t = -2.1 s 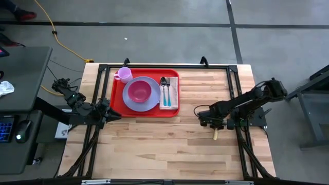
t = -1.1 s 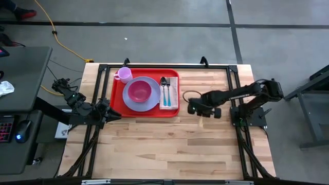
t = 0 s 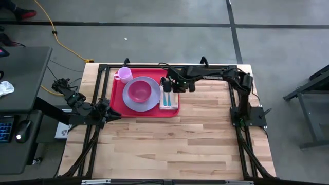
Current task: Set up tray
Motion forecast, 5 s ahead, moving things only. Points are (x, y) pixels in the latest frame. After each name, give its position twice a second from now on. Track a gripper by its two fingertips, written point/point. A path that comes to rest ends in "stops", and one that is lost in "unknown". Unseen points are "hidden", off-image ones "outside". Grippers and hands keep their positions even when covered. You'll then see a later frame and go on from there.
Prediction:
robot's right gripper: (174, 92)/(175, 92) (172, 92)/(173, 92) (171, 92)/(172, 92) (173, 94)/(174, 94) (174, 94)/(175, 94) (174, 93)/(176, 93) (173, 93)/(176, 93) (171, 95)/(174, 95) (173, 85)/(176, 85) (187, 83)/(190, 81) (190, 84)/(193, 82)

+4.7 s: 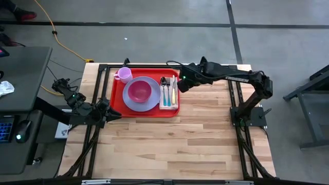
robot's left gripper: (121, 115)/(121, 118) (121, 115)/(121, 119) (122, 115)/(121, 119) (121, 115)/(120, 119) (125, 120)/(124, 124) stops
robot's right gripper: (188, 82)/(191, 80) (191, 89)/(194, 87) (195, 97)/(198, 95) (200, 98)/(201, 97) (204, 95)/(205, 93) (204, 95)/(205, 93) (202, 94)/(203, 92) (204, 99)/(204, 97) (207, 96)/(207, 93) stops

